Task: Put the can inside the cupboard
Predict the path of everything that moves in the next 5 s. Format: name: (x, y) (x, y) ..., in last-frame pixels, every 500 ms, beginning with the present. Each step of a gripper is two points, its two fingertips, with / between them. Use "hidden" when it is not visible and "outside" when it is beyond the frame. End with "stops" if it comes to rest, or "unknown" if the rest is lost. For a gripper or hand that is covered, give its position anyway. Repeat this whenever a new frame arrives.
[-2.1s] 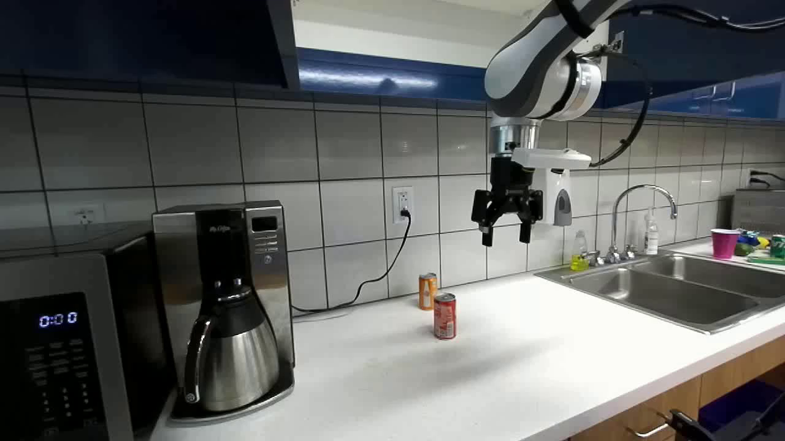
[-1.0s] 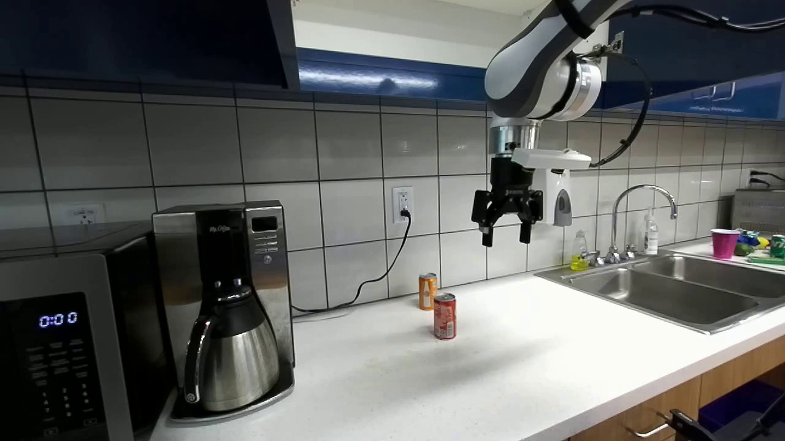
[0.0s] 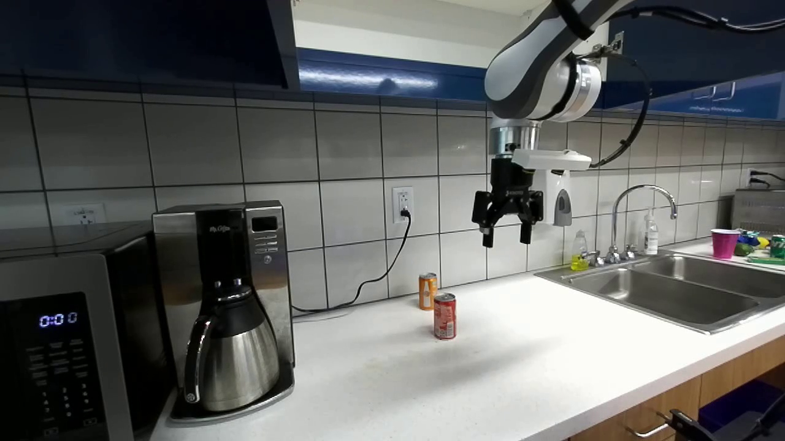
red soda can: (445, 316) (445, 316) (445, 316) (445, 316) (445, 316) (445, 316) (445, 316) (445, 316) (446, 315) (450, 311) (452, 300)
gripper: (523, 243)/(490, 247) (511, 266)/(480, 272) (493, 298)/(465, 307) (472, 308)/(447, 319) (459, 306)/(434, 318) (461, 307)/(435, 319) (467, 307)/(440, 318) (464, 309)/(437, 322) (455, 311)/(437, 319) (459, 309)/(440, 317) (459, 295)/(440, 303)

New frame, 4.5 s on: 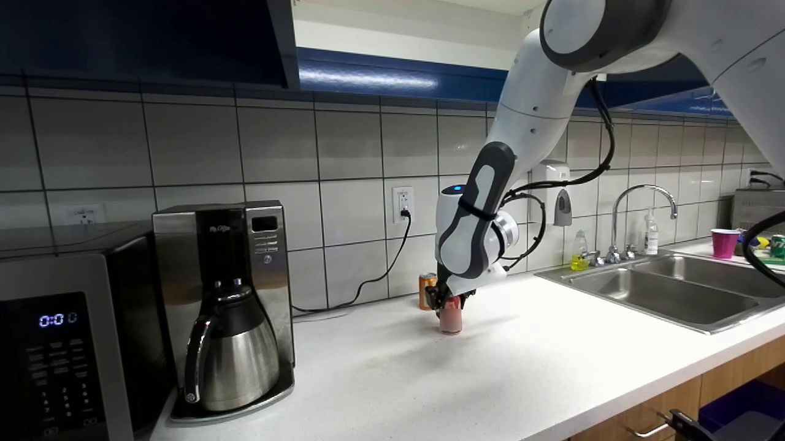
red soda can: (450, 311) (452, 299) (455, 288) (457, 275) (457, 249) (458, 208) (461, 166) (460, 121) (458, 76) (453, 39) (450, 22)
gripper: (459, 308)/(441, 316) (459, 294)/(440, 302) (463, 285)/(444, 293) (466, 273)/(445, 281) (467, 249)/(445, 257) (468, 206)/(445, 213) (473, 168)/(448, 175) (472, 121)/(446, 127) (470, 77)/(443, 81) (465, 42)/(437, 45) (465, 21)/(436, 22)

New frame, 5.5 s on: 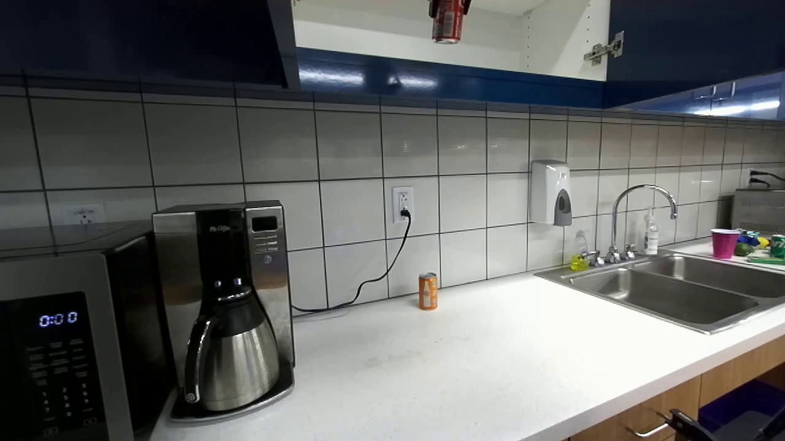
red soda can: (449, 12) (448, 15) (446, 29) (445, 41) (448, 42) stops
gripper: (462, 15)/(434, 16) (461, 16)/(434, 17) (459, 34)/(433, 35) (457, 47)/(433, 48) (459, 49)/(434, 50) (464, 48)/(438, 50) (472, 45)/(435, 48) (471, 40)/(434, 41) (467, 44)/(429, 44) (478, 39)/(438, 39) (489, 70)/(447, 73)

